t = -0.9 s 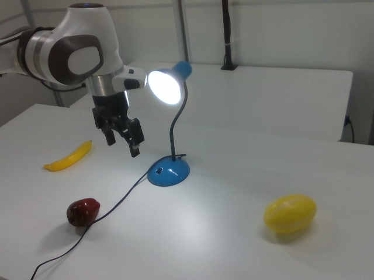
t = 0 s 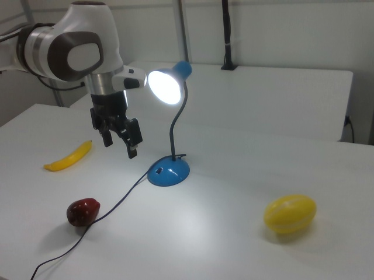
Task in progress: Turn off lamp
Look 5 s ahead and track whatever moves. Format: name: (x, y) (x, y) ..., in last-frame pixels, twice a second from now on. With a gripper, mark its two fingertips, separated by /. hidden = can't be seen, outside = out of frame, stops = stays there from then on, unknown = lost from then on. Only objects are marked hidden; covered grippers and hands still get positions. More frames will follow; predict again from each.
gripper: (140, 155)/(118, 145) (138, 153)/(120, 145) (131, 148)/(129, 147) (145, 147)/(145, 147) (157, 157)/(157, 157) (165, 155)/(165, 154) (169, 164)/(169, 164) (170, 166)/(170, 166) (168, 166)/(168, 166) stops

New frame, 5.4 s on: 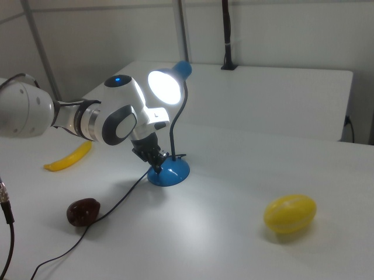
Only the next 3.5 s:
gripper: (167, 170)/(167, 170) (167, 170)/(167, 170) (167, 170)/(167, 170) (167, 170)/(167, 170) (166, 172)/(166, 171) (165, 174)/(165, 174) (165, 177)/(165, 177) (139, 161)/(138, 161)

